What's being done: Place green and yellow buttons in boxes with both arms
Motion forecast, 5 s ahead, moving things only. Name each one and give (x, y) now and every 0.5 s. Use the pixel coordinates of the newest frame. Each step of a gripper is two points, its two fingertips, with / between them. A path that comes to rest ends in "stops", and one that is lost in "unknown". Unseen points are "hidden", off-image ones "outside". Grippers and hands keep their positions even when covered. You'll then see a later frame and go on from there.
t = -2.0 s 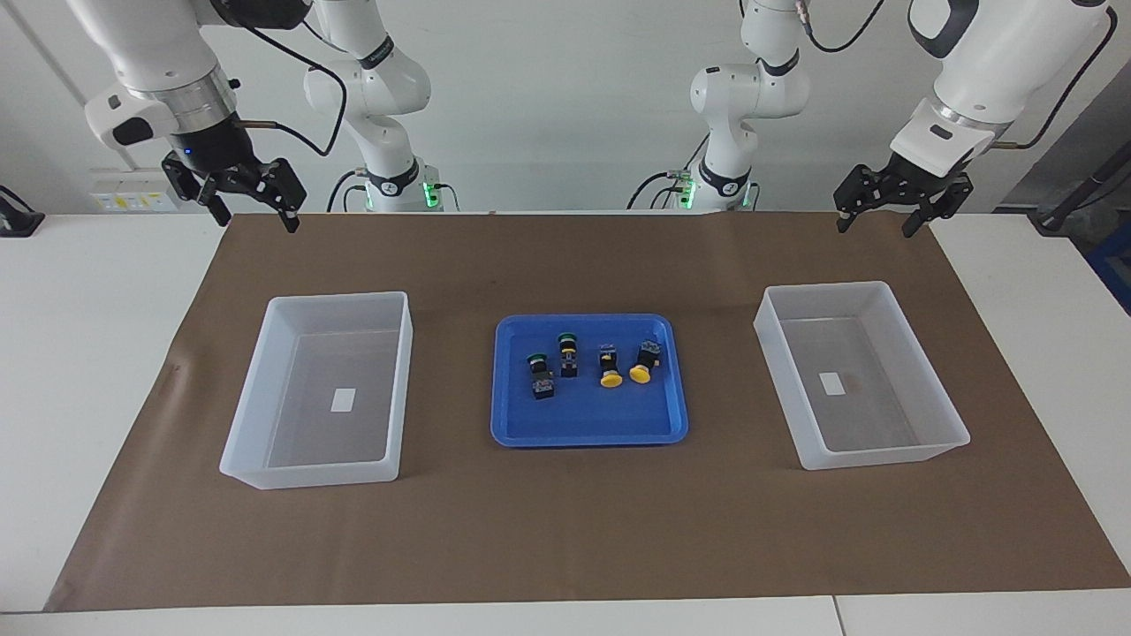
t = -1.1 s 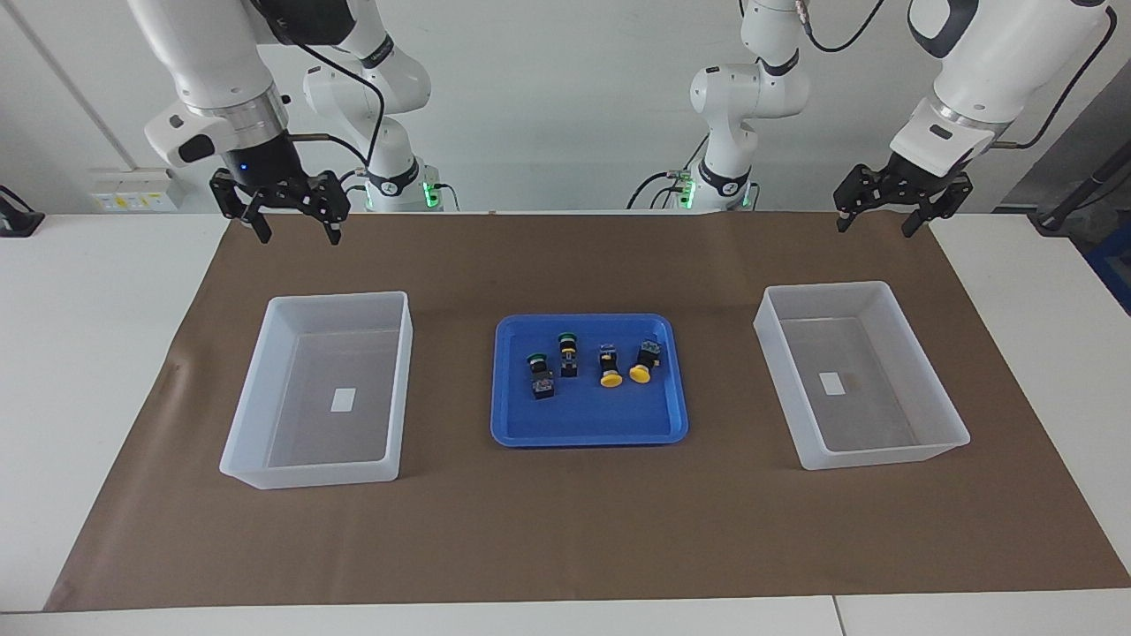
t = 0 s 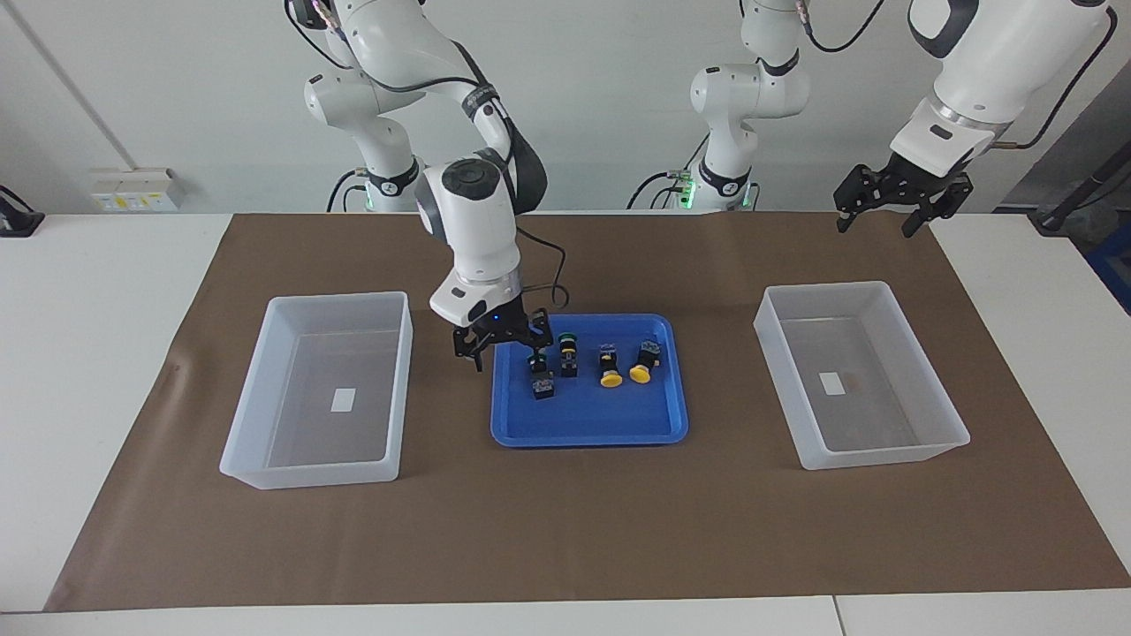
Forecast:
green push button: (541, 375) (541, 375) (541, 375) (530, 375) (429, 372) (329, 400) (316, 421) stops
yellow push button: (645, 362) (645, 362) (645, 362) (645, 362) (645, 362) (645, 362) (645, 362) (643, 362) (668, 363) (787, 382) (865, 396)
robot's left gripper: (845, 227)/(906, 231) (845, 227)/(906, 231) (813, 228)/(875, 235) (757, 264)/(816, 275) (686, 302)/(738, 315) (637, 333)/(685, 346) (619, 346)/(664, 358) (621, 353)/(651, 361) (653, 356)/(673, 360) (759, 371)/(782, 372) (857, 386)/(881, 385)
robot's right gripper: (482, 369)/(535, 363) (513, 376)/(554, 367) (521, 384)/(556, 374) (525, 385)/(546, 379) (429, 368)/(455, 363) (303, 405)/(331, 399) (306, 425)/(332, 420) (298, 409)/(356, 397) (401, 363)/(458, 354) (509, 367)/(559, 357) (541, 366)/(586, 355)

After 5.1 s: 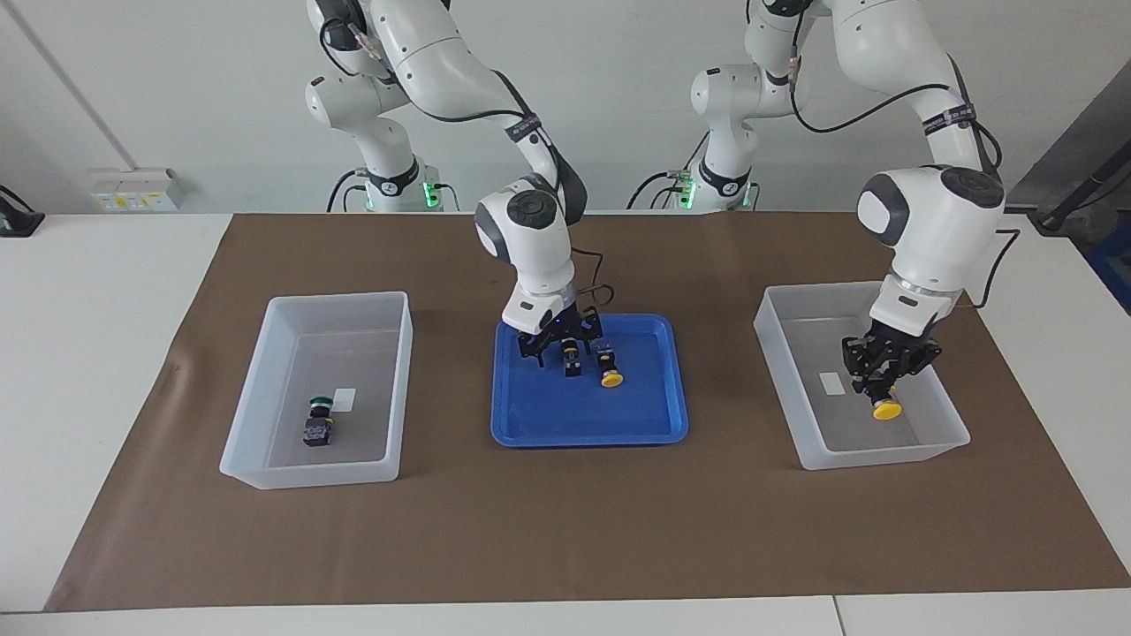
green push button: (571, 355) (560, 362) (440, 370) (355, 378) stops
yellow push button: (882, 399) (859, 404) (841, 417) (833, 429) stops
yellow push button: (610, 366) (610, 366) (610, 366) (610, 366) (610, 366) (610, 366) (610, 366) (610, 366) (641, 377) (706, 400) (814, 417)
robot's left gripper: (861, 389)/(885, 389) (841, 396)/(863, 396) (823, 409)/(845, 410) (817, 423)/(849, 424) (825, 421)/(878, 421) (792, 401)/(847, 401) (637, 376)/(686, 374) (577, 348)/(623, 350) (594, 354)/(610, 354) (660, 381)/(677, 380) (789, 398)/(808, 397)
robot's right gripper: (543, 365)/(585, 354) (551, 368)/(568, 364) (436, 371)/(456, 366) (334, 386)/(353, 378) (344, 387)/(364, 377) (317, 390)/(371, 373) (285, 350)/(346, 345) (229, 274)/(294, 276) (211, 212)/(274, 218) stops

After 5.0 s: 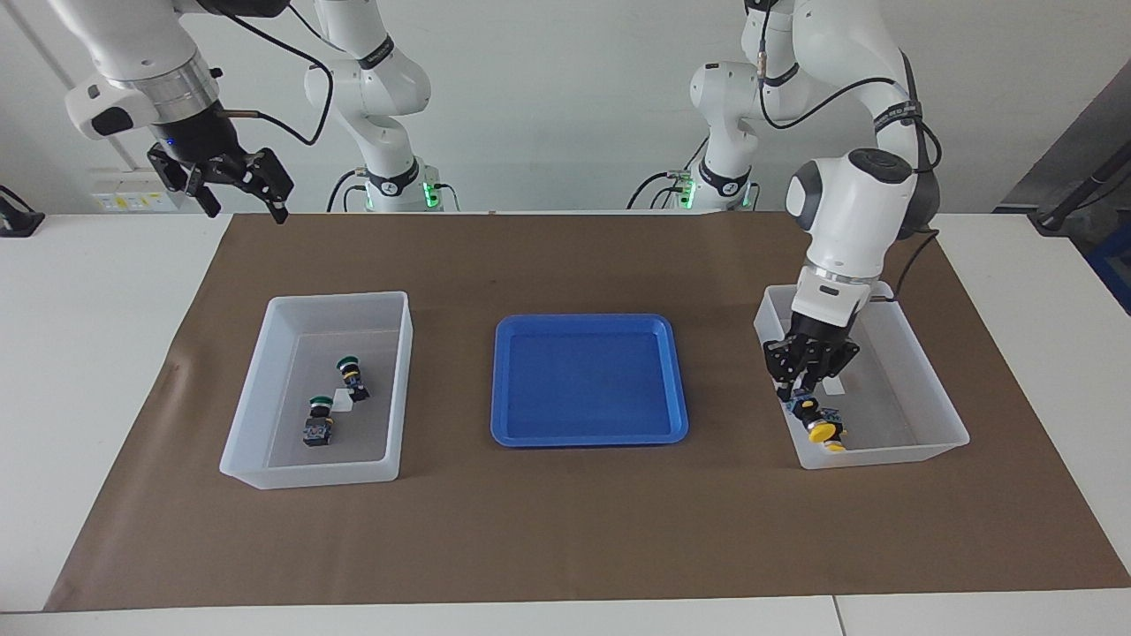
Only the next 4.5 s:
yellow push button: (813, 417) (906, 413) (884, 407) (875, 428) (864, 433) stops
robot's left gripper: (788, 398)/(807, 397) (880, 393)/(900, 392) (866, 386)/(885, 387) (858, 413)/(877, 414) (850, 418)/(891, 419) (857, 403)/(913, 406) (829, 348)/(886, 352) (825, 290)/(883, 296) (840, 264)/(903, 271) (819, 256)/(880, 260)

